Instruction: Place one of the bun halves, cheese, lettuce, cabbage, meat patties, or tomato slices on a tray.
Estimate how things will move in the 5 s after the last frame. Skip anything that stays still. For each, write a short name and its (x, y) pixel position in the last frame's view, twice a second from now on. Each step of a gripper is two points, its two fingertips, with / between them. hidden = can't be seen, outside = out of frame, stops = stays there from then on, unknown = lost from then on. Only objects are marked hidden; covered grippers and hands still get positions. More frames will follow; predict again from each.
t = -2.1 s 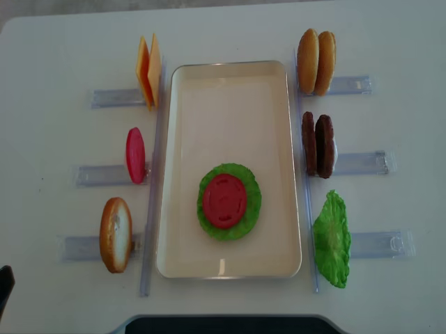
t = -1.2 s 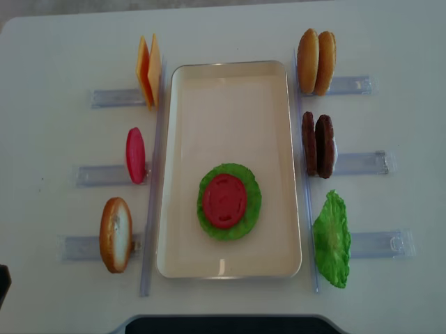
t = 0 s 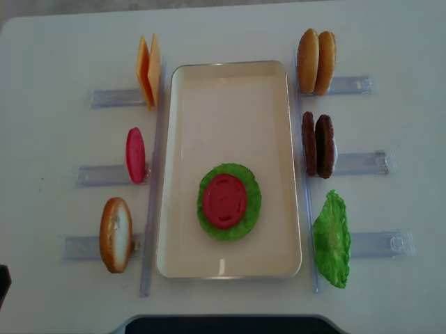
right gripper: outside outside outside outside (417, 126)/(440, 129) (358, 116)/(404, 117) (302, 119)/(345, 114) (285, 130)/(326, 122) (284, 140)/(322, 132) (284, 149)/(322, 140) (286, 151)/(320, 143)

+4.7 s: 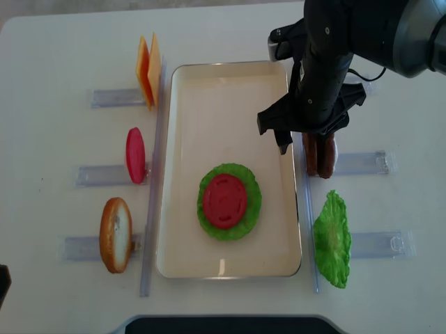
brown meat patty: (309, 143) (309, 143) (309, 143) (311, 143) (311, 138) (313, 114) (317, 100) (322, 103) (328, 155) (313, 173) (289, 168)
right gripper: (284, 153)/(321, 143) (289, 149)/(320, 142) (300, 144)/(317, 140) (303, 142)/(316, 140) (304, 135)/(317, 133) (307, 108)/(318, 107) (310, 93)/(321, 93) (317, 94)/(328, 97) (325, 146)/(335, 149) (313, 167)/(320, 168) (295, 161)/(296, 160)

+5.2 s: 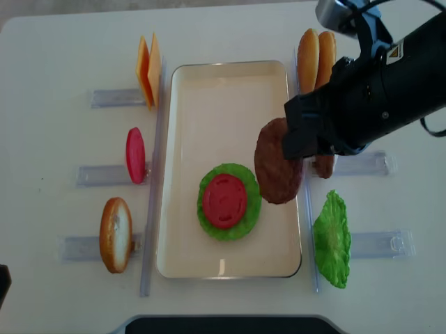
brown meat patty: (278, 161) (248, 166) (237, 171) (223, 196) (221, 198) (220, 198) (219, 197) (218, 196) (222, 185) (222, 188) (222, 190)
right gripper: (287, 153)/(284, 151) (262, 158)/(259, 155) (251, 163)/(248, 159) (234, 188)/(231, 185) (231, 191)/(227, 187) (229, 189)/(226, 185) (228, 187)/(224, 184) (228, 186)/(225, 183) (232, 176)/(229, 172) (233, 178)/(229, 175) (233, 181)/(230, 178)

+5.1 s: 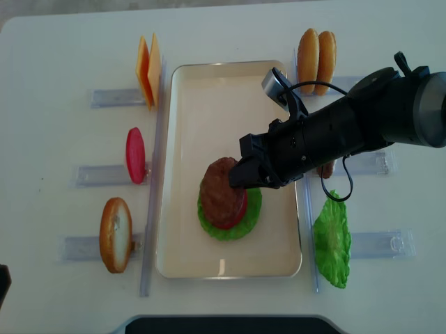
right gripper: (233, 182)/(230, 178) (234, 181)/(230, 177) (238, 184)/(226, 175) (245, 182)/(227, 171) (252, 175)/(234, 164) (292, 143)/(274, 133) (348, 86)/(327, 71) (393, 80)/(378, 65) (445, 72)/(440, 59) outside outside

